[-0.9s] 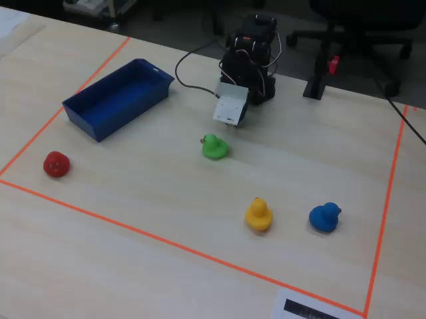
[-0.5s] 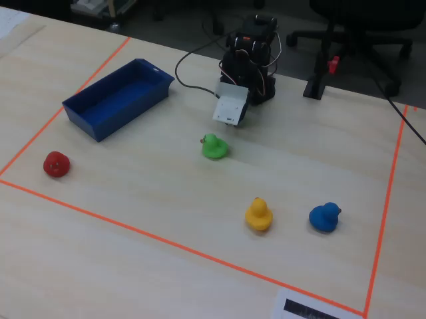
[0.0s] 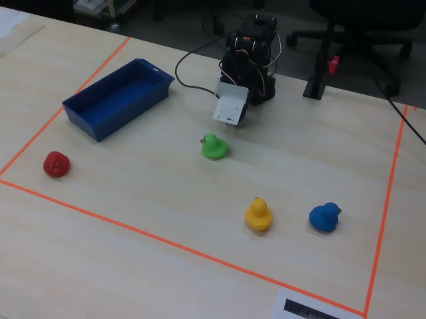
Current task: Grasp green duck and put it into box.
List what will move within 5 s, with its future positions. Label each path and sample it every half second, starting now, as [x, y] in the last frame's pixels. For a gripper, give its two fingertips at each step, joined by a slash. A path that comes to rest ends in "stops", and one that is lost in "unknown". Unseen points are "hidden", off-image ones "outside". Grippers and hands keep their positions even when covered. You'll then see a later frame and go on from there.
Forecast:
black robot gripper: [227, 125]/[236, 127] [227, 125]/[236, 127] [227, 125]/[236, 127] [227, 125]/[236, 127] [227, 125]/[236, 127] [227, 125]/[236, 127] [224, 122]/[232, 124] [211, 129]/[230, 134] [198, 137]/[228, 144] [193, 141]/[229, 149] [199, 142]/[235, 149]

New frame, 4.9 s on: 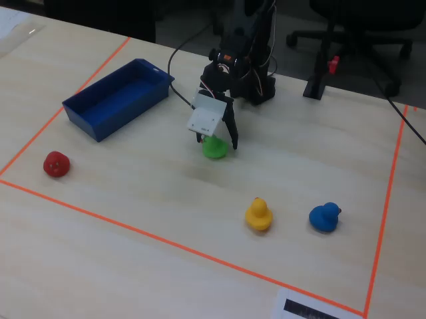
green rubber duck: [214, 147] [214, 147] [174, 120] [134, 93] [93, 66] [111, 79] [114, 87] [117, 95] [119, 101] stops
black robot gripper: [199, 142]/[235, 149] [200, 144]/[236, 150] [163, 117]/[189, 124] [126, 91]/[141, 99] [89, 65]/[94, 73] [106, 78]/[111, 86] [136, 84]/[142, 90] [167, 91]/[172, 94] [201, 97]/[206, 98] [226, 113]/[231, 115] [231, 124]/[236, 126]

